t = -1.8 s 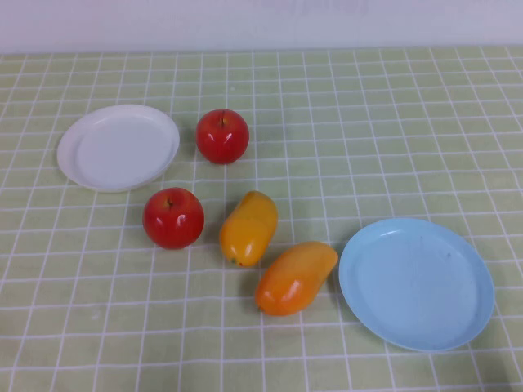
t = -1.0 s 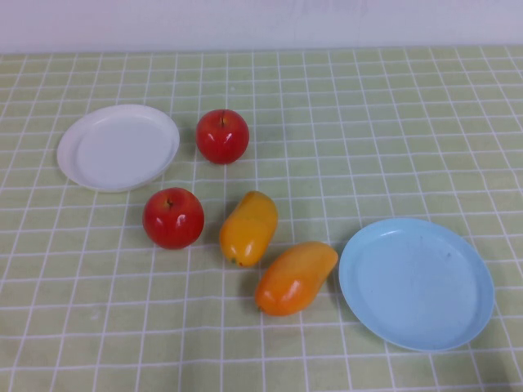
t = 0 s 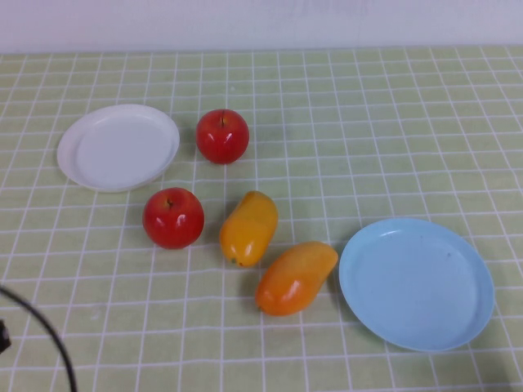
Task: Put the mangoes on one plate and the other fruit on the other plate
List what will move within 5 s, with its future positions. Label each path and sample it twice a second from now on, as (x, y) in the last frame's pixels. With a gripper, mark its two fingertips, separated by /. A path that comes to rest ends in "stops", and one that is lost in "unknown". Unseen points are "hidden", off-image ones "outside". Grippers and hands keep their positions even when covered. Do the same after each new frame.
red apple: (173, 218) (173, 218) (173, 218) (173, 218) (174, 218) (173, 202) (144, 165) (107, 147) (119, 148) (129, 152) (128, 154)
robot's left gripper: outside (81, 236)/(81, 236) (153, 203)/(175, 212) (155, 187)/(204, 204) (151, 200)/(197, 216) (156, 202)/(195, 217) (108, 118)/(150, 127) (82, 134)/(121, 140) (62, 101)/(112, 106) (186, 72)/(230, 88) (210, 104)/(249, 121)

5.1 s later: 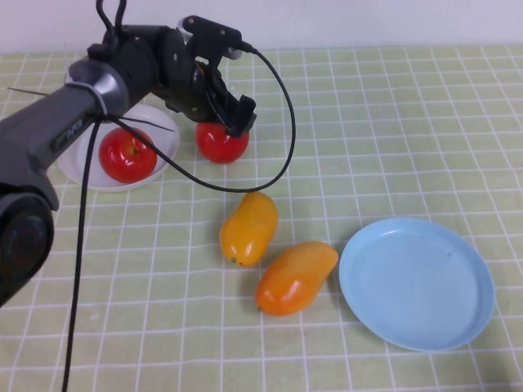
red apple: (127, 154) (128, 154) (129, 154) (129, 154) (138, 148) (149, 137) (147, 140) (143, 145) (149, 139) stops
red apple: (222, 136) (210, 113) (173, 94) (99, 110) (88, 126) (91, 130) stops
robot's left gripper: (210, 108)/(250, 125) (214, 116)/(247, 130) (158, 58)/(195, 75) (72, 88)/(111, 101) (71, 112)/(116, 121) (43, 58)/(92, 69) outside outside outside outside outside

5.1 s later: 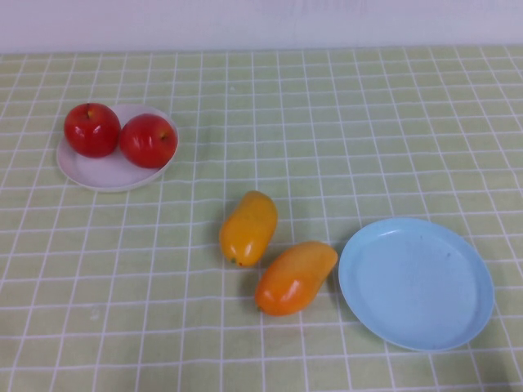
orange mango: (295, 278) (295, 278) (295, 278) (295, 278) (295, 278) (295, 278) (295, 278) (295, 279) (300, 280) (310, 262) (373, 267)
robot's right gripper: outside outside outside outside outside (361, 279)/(361, 279) (267, 263)/(311, 261) (279, 268)/(331, 276) (273, 276)/(322, 285) (275, 275)/(321, 278) (361, 251)/(412, 248)

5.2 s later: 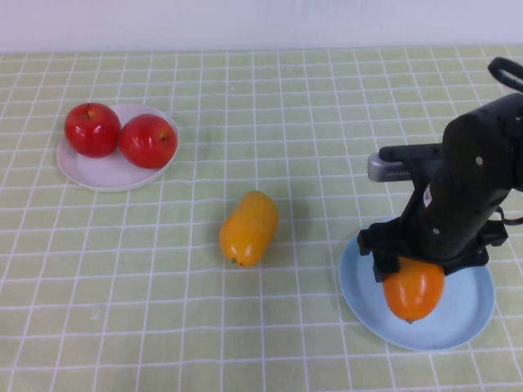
orange mango: (412, 278) (410, 277) (407, 276) (406, 275) (405, 275) (406, 275) (405, 275) (402, 275) (398, 276) stops
yellow mango: (248, 229) (248, 229) (248, 229) (251, 229) (258, 230) (284, 219) (421, 250) (462, 273) (465, 277) stops
robot's right gripper: (382, 273)/(433, 270) (376, 276)/(436, 272) (295, 219)/(354, 221) (235, 207)/(287, 213) (229, 226)/(280, 231) (251, 217)/(293, 213) (392, 227)/(443, 228) (438, 262)/(489, 270) (430, 268)/(492, 278) (515, 236)/(519, 236) outside

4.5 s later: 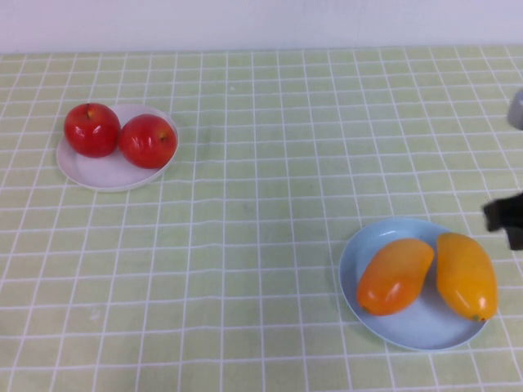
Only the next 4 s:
robot's right gripper: (515, 236)/(519, 236) outside outside outside outside outside stops

